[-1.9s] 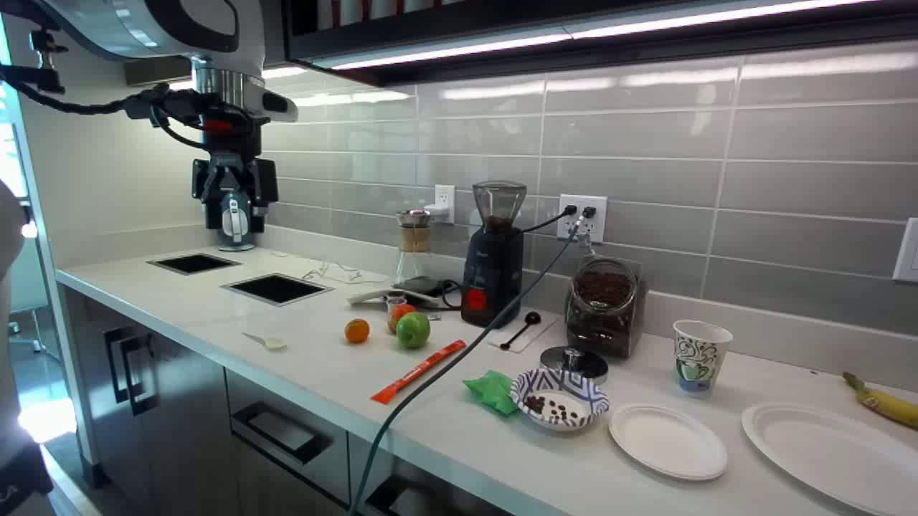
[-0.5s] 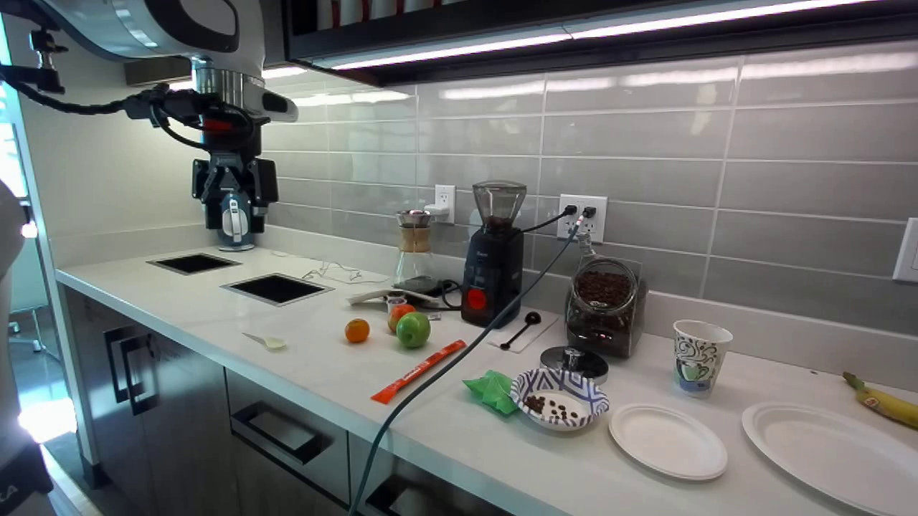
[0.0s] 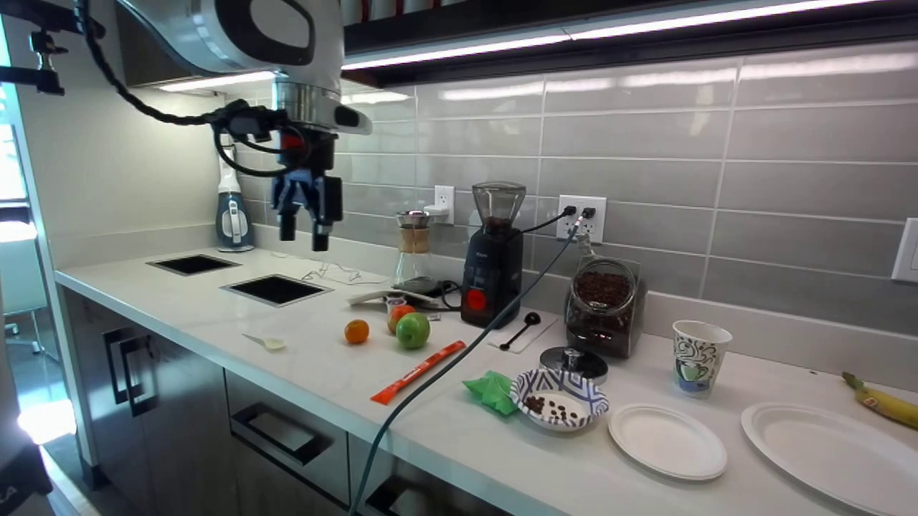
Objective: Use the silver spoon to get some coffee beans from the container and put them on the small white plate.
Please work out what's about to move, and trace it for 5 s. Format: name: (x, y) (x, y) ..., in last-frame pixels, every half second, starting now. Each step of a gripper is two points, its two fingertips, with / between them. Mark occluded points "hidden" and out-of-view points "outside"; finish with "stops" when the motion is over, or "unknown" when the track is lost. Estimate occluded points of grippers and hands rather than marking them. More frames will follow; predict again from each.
gripper: (323, 250)/(292, 240) (444, 262)/(411, 249) (446, 260)/(413, 247) (450, 259)/(417, 246) (543, 253)/(501, 252) (610, 259)/(561, 272) (626, 271)/(580, 292) (621, 279)/(580, 306) (615, 285)/(578, 311) (618, 285)/(584, 312) (617, 288)/(590, 311)

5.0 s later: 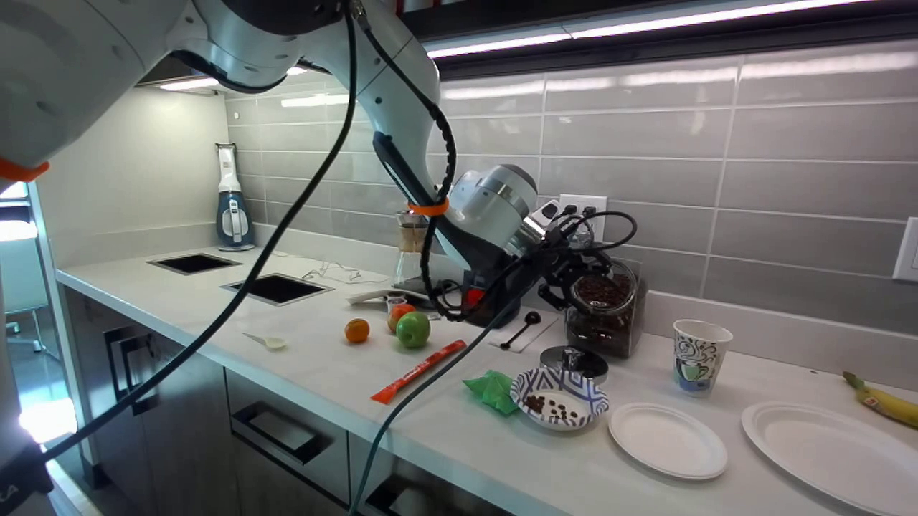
gripper: (617, 288)/(590, 311) (614, 296)/(589, 318) (616, 295)/(594, 316) (616, 298)/(597, 318) (620, 296)/(601, 319) (614, 309)/(606, 318) (613, 314)/(612, 315) (615, 304)/(614, 305) (610, 300)/(609, 301) (596, 310)/(594, 310) (588, 314)/(586, 314)

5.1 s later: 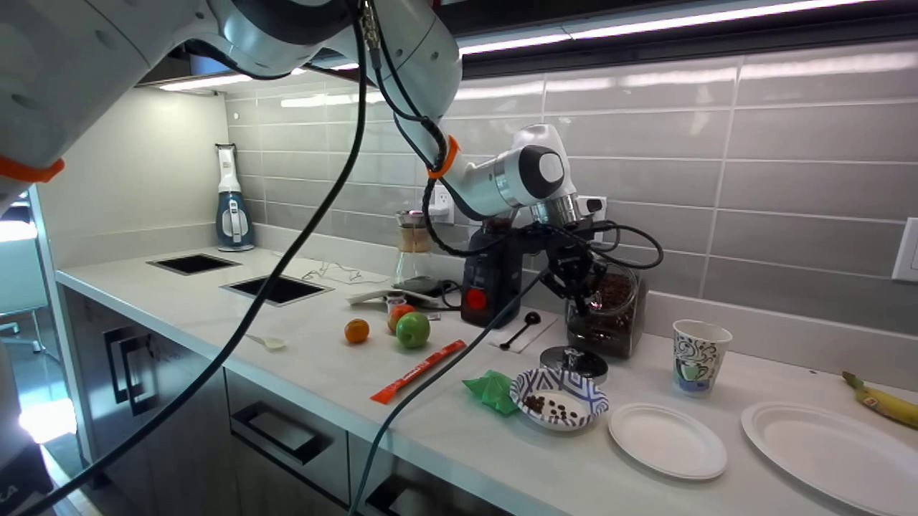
silver spoon: (595, 318) (598, 320) (601, 321) (605, 321) (610, 322) (616, 324) (625, 321) (627, 318) (623, 314) (615, 302) (611, 296)
spoonful of coffee beans: (610, 307) (611, 309) (613, 311) (616, 313) (620, 315) (624, 318) (630, 318) (631, 316) (629, 309) (624, 296) (618, 292)
gripper: (588, 315)/(586, 315) (588, 316)/(587, 317) (596, 318)/(595, 318) (599, 319)/(597, 319) (606, 319)/(604, 319) (612, 318)/(611, 319) (624, 318)/(623, 319) (628, 318)/(627, 319) (624, 317)/(623, 318) (621, 301)/(620, 302) (622, 287)/(621, 289)

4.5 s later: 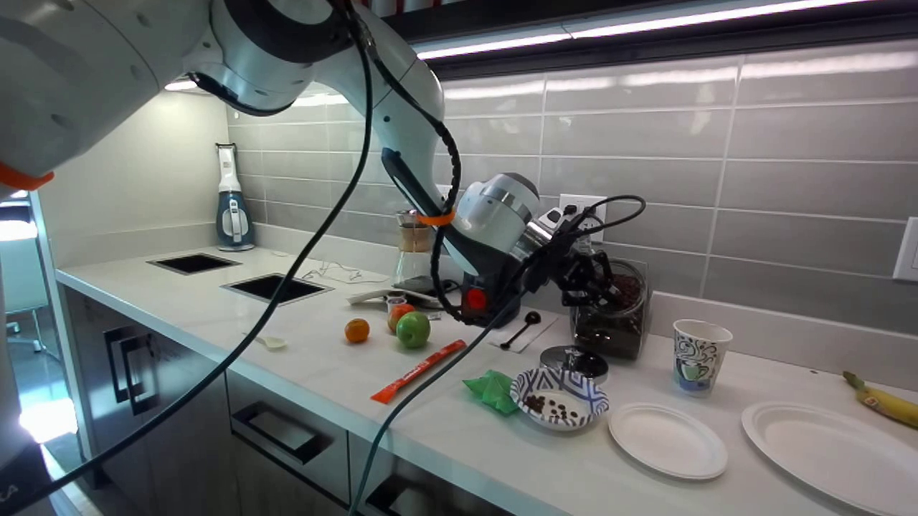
silver spoon: (615, 302) (612, 297) (608, 291) (608, 292) (617, 308) (625, 324) (632, 340) (631, 359) (630, 374) (633, 381) (637, 386)
spoonful of coffee beans: (624, 297) (618, 292) (612, 287) (612, 289) (622, 305) (633, 321) (640, 340) (638, 359) (636, 375) (640, 384) (645, 392)
gripper: (621, 302)/(620, 304) (622, 288)/(621, 290) (616, 291)/(615, 293) (614, 293)/(613, 295) (623, 301)/(622, 303) (608, 334)/(607, 336) (605, 355)/(604, 356) (608, 377)/(606, 378) (606, 394)/(604, 394) (607, 399)/(605, 399) (612, 408)/(609, 407)

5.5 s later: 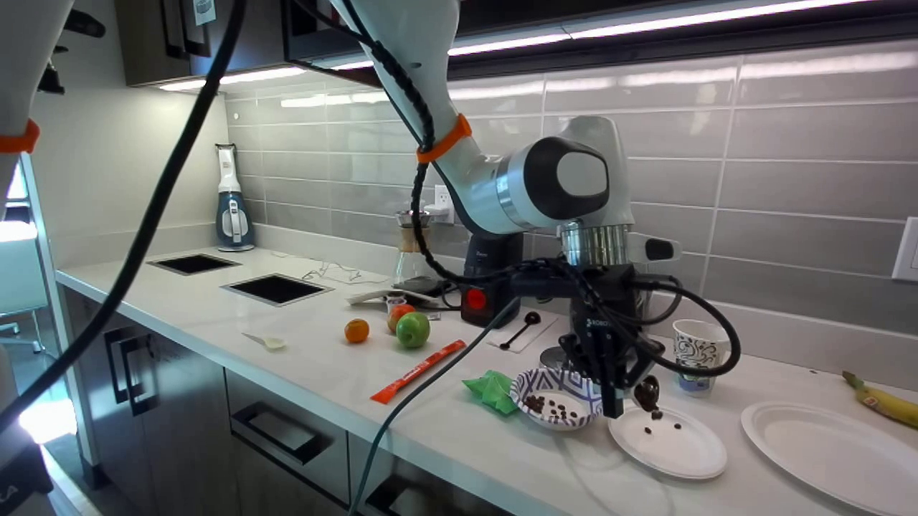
silver spoon: (641, 393) (636, 386) (630, 381) (627, 376) (626, 374) (629, 364) (627, 337) (633, 310) (624, 293) (631, 296) (632, 285)
spoonful of coffee beans: (650, 401) (655, 436) (658, 443) stops
gripper: (616, 415)/(614, 415) (611, 406)/(609, 406) (610, 404)/(608, 403) (609, 398)/(606, 397) (611, 400)/(608, 399) (618, 387)/(616, 386) (620, 348)/(617, 348) (630, 309)/(628, 310) (624, 295)/(622, 297) (632, 295)/(631, 296) (634, 284)/(633, 286)

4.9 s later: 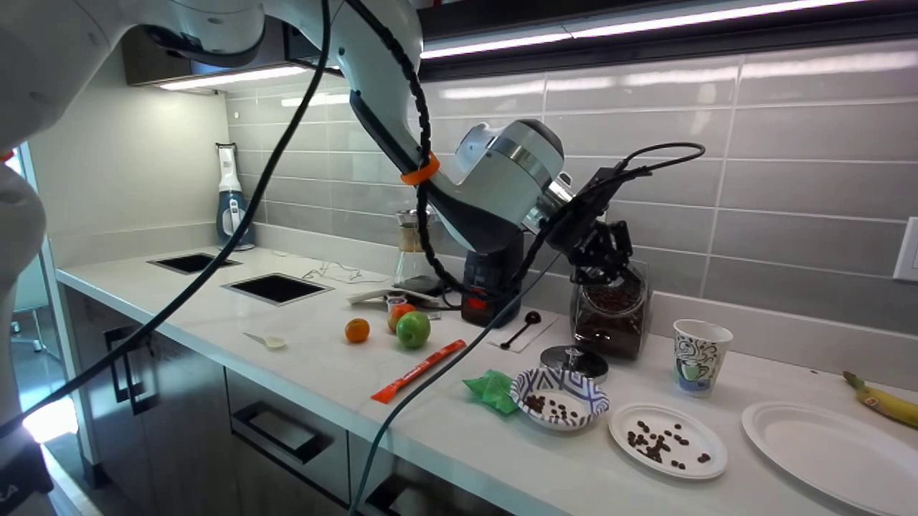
silver spoon: (633, 285) (631, 284) (634, 294) hidden hidden (621, 308) stops
gripper: (635, 284)/(634, 286) (635, 285)/(634, 286) (638, 297)/(637, 298) (640, 306)/(639, 307) (639, 308)/(638, 309) (637, 306)/(633, 315) (629, 293)/(616, 327) (639, 303)/(615, 345) (649, 305)/(609, 344) (641, 264)/(592, 292) (606, 243)/(554, 255)

